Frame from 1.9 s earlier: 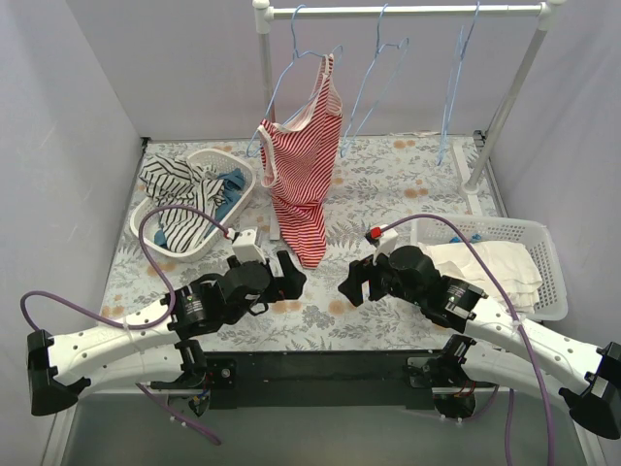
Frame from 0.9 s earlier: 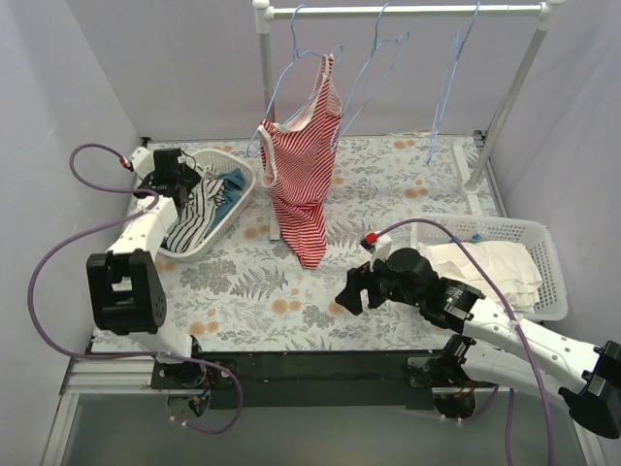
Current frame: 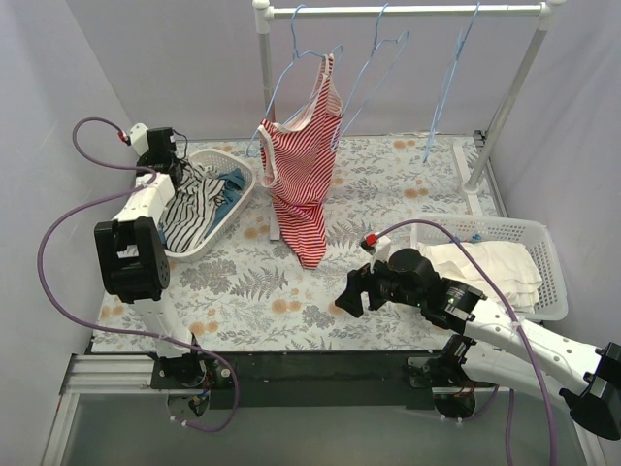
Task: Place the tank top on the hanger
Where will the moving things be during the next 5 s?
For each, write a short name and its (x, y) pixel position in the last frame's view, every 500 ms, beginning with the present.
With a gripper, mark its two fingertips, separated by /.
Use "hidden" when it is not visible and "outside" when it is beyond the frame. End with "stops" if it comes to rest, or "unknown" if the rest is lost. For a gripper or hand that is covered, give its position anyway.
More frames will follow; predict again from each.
black and white striped tank top: (190, 204) (170, 148) (171, 157) (227, 213) (266, 252) (260, 262) (254, 270) (259, 271) (304, 251) (307, 274) (320, 287)
robot's left gripper: (166, 172)/(168, 170) (131, 90)/(133, 88) (139, 70)/(142, 70) (211, 157)/(213, 158) (266, 215)/(266, 216) (242, 221)/(243, 221) (240, 224)/(241, 224) (240, 226)/(241, 226) (256, 251)/(257, 250) (252, 288)/(265, 276) (297, 251)/(309, 248)
robot's right gripper: (335, 301)/(354, 286) (334, 300)/(353, 286) (331, 288)/(351, 273) (340, 274)/(362, 261) (337, 288)/(359, 278) (320, 295)/(339, 289) (299, 285)/(315, 283) (313, 280)/(313, 280) (379, 200)/(379, 200) (336, 270)/(336, 270) (358, 355)/(358, 355)

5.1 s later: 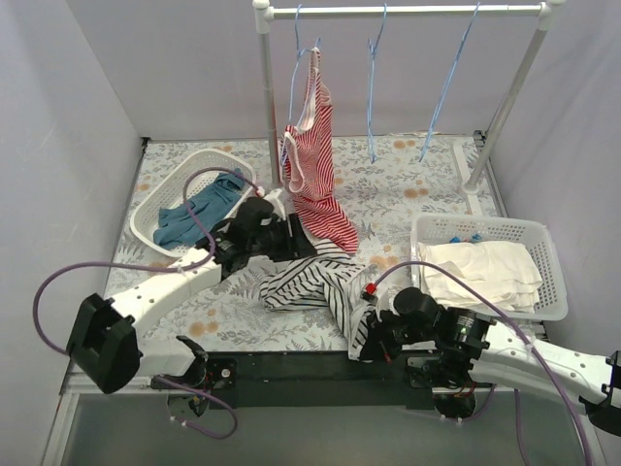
black and white striped tank top: (323, 289) (328, 294) (329, 294) (324, 285) (322, 261) (333, 234) (328, 273) (327, 286) (327, 292) stops
robot's left gripper: (302, 253)/(315, 251) (350, 259)/(365, 263) (359, 269)/(361, 270) (327, 239)/(329, 240) (259, 194)/(262, 194) (226, 129)/(229, 128) (270, 259)/(273, 259) (261, 271)/(281, 262) (258, 238)/(281, 233) (317, 164)/(346, 165) (376, 100)/(410, 103)
robot's right gripper: (359, 356)/(359, 356) (371, 350)/(371, 350) (375, 344)/(375, 344) (386, 318)/(386, 318) (402, 216)/(402, 216) (415, 122)/(415, 122) (358, 281)/(359, 281) (348, 292)/(368, 284) (355, 286)/(376, 278) (353, 297)/(375, 289) (351, 303)/(372, 295)

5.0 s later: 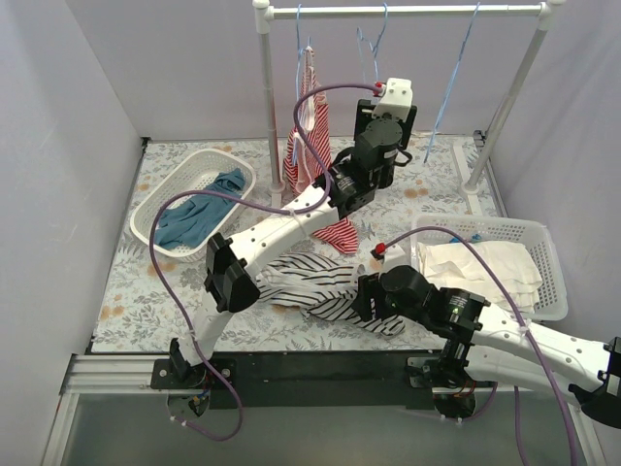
blue wire hanger: (376, 83) (376, 83) (372, 71) (353, 103) (331, 149) (311, 195) (303, 223) (301, 232) (301, 239) (302, 245) (302, 252)
robot's left gripper: (369, 112)/(394, 115) (366, 117)/(372, 117) (360, 102)/(363, 102) (338, 125)/(341, 125) (295, 189)/(298, 191) (260, 239)/(262, 241) (250, 257)/(252, 259) (244, 263)/(245, 265) (247, 267)/(249, 270) (244, 271)/(246, 274) (243, 279)/(244, 281)
robot's right gripper: (352, 305)/(373, 297) (353, 307)/(373, 300) (352, 307)/(373, 300) (355, 304)/(376, 297) (364, 293)/(383, 289) (355, 278)/(373, 275) (357, 296)/(359, 296) (354, 321)/(363, 319) (350, 309)/(359, 306) (357, 307)/(357, 307) (374, 263)/(374, 263)

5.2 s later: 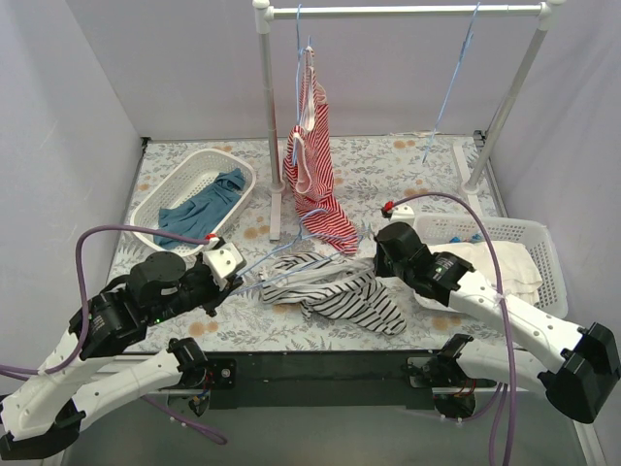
black and white striped tank top: (335, 290) (338, 289) (338, 288) (342, 288) (348, 287) (354, 287) stops
blue wire hanger: (302, 254) (306, 261) (319, 264) (336, 263) (343, 264) (354, 266) (357, 268) (357, 267) (354, 266) (350, 272) (350, 274)
robot's left gripper: (243, 279)/(244, 282) (247, 284)/(248, 286) (259, 283)/(261, 286) (294, 288)/(296, 290) (303, 284)/(304, 286) (315, 288)/(316, 289) (320, 284)/(321, 286) (306, 253)/(322, 263) (274, 260)/(289, 261) (283, 276)/(294, 278) (290, 278)/(303, 281)
robot's right gripper: (376, 259)/(376, 259) (376, 250)/(376, 250) (370, 247)/(370, 247) (365, 245)/(365, 245) (364, 243)/(372, 241) (366, 234)/(385, 225) (355, 235)/(363, 231) (361, 231)/(362, 230) (360, 235)/(362, 234) (358, 240)/(360, 238) (361, 240)/(363, 239)

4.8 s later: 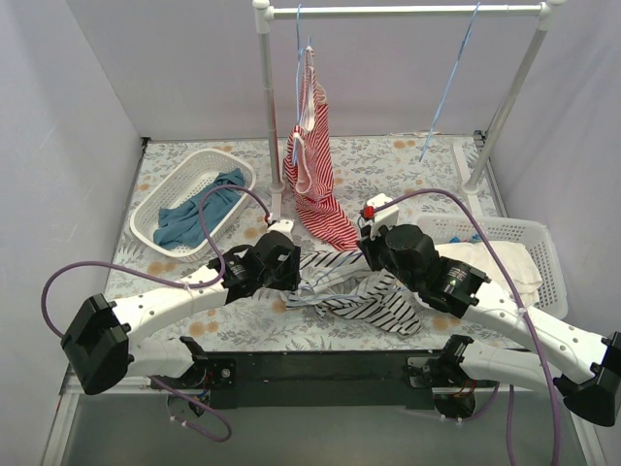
black and white striped tank top: (355, 289) (355, 289) (354, 289) (353, 287) (353, 283) (350, 275) (343, 257) (334, 210) (324, 237) (323, 253) (324, 259)
blue wire hanger: (350, 274) (350, 274) (354, 266) (356, 262) (354, 249) (345, 230) (337, 195) (349, 127) (329, 193) (335, 213) (342, 219)
robot's left gripper: (286, 277)/(299, 279) (294, 282)/(298, 283) (289, 282)/(291, 283) (291, 262)/(293, 262) (282, 262)/(284, 262) (291, 236)/(293, 236) (281, 186)/(293, 188) (220, 120)/(248, 133) (246, 159)/(265, 179) (276, 228)/(290, 246) (296, 245)/(298, 247)
robot's right gripper: (361, 240)/(363, 238) (363, 240)/(365, 239) (370, 230)/(373, 229) (373, 226)/(376, 225) (375, 226)/(378, 225) (354, 197)/(357, 196) (331, 153)/(334, 152) (357, 75)/(360, 74) (336, 162)/(339, 159) (341, 170)/(343, 168) (342, 180)/(344, 178)

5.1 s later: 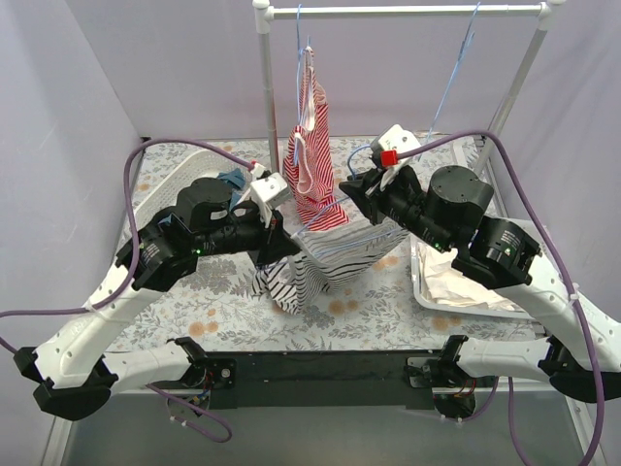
black and white striped tank top: (324, 260) (326, 261) (327, 255) (332, 240) (333, 213) (343, 178) (338, 178) (321, 173) (331, 176) (332, 171) (337, 163)
blue wire hanger: (343, 220) (346, 220) (346, 208) (346, 188) (343, 145) (349, 101) (326, 104) (305, 98) (337, 113) (335, 99) (335, 89)
robot's left gripper: (298, 246)/(300, 248) (300, 246)/(302, 248) (295, 241)/(297, 243) (295, 226)/(298, 227) (307, 183)/(310, 184) (333, 139)/(336, 140) (298, 154)/(301, 154) (260, 139)/(264, 139) (303, 160)/(306, 160) (306, 148)/(310, 148) (306, 140)/(309, 140)
robot's right gripper: (343, 181)/(345, 179) (345, 196)/(362, 181) (351, 213)/(381, 191) (368, 254)/(395, 239) (366, 288)/(391, 277) (359, 296)/(383, 285) (357, 297)/(382, 284) (354, 298)/(378, 285) (355, 293)/(379, 281) (315, 277)/(337, 263) (311, 256)/(318, 254)

